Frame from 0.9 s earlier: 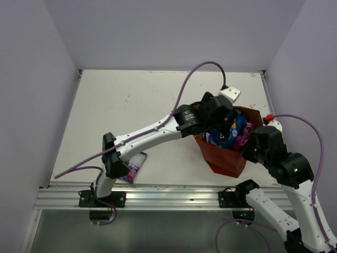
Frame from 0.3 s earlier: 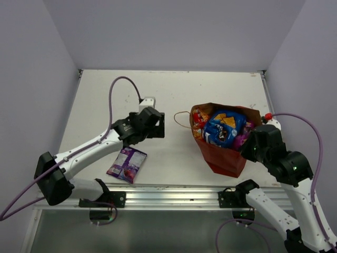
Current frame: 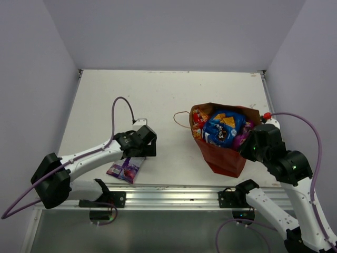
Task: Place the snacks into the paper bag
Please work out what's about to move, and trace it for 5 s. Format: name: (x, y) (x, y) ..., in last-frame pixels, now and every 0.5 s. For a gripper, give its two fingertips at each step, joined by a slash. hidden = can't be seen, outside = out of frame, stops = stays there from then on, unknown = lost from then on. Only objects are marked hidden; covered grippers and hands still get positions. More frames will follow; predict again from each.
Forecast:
purple snack packet: (127, 164) (126, 166) (140, 160) (210, 114) (239, 132) (238, 134) (235, 134) stops
robot's left gripper: (133, 152)/(152, 152) (132, 161)/(143, 160) (147, 151)/(147, 151) (213, 99)/(213, 99) (246, 135)/(246, 135) (241, 137)/(241, 137) (215, 115)/(235, 125) (168, 121)/(186, 122) (176, 118)/(193, 120) (179, 118)/(194, 120) (185, 121)/(193, 122)

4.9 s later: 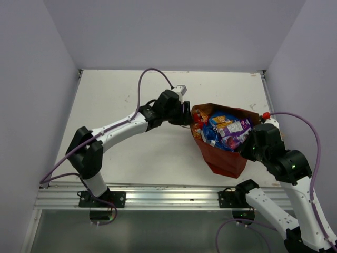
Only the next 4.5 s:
purple snack packet: (234, 134) (233, 133) (224, 122) hidden hidden hidden hidden hidden hidden (182, 135)
red paper bag: (225, 139) (224, 138) (209, 130) (191, 135) (183, 131) (180, 133) (179, 141) (180, 142) (179, 143) (174, 145)
blue chip bag: (221, 131) (221, 130) (212, 122) (190, 128) (182, 121) (179, 123) (176, 134) (178, 134) (179, 136) (168, 139)
robot's left gripper: (184, 121)/(193, 122) (197, 120)/(197, 120) (183, 114)/(183, 114) (159, 122)/(159, 122) (166, 101)/(166, 101) (157, 121)/(157, 121) (155, 126)/(156, 127) (157, 126)/(157, 126) (155, 125)/(163, 126) (149, 102)/(163, 102)
robot's right gripper: (239, 148)/(239, 148) (240, 147)/(240, 147) (236, 136)/(236, 136) (203, 145)/(203, 145) (196, 129)/(196, 129) (195, 137)/(195, 137) (196, 137)/(196, 137) (197, 138)/(197, 138) (190, 137)/(200, 133) (197, 116)/(210, 115)

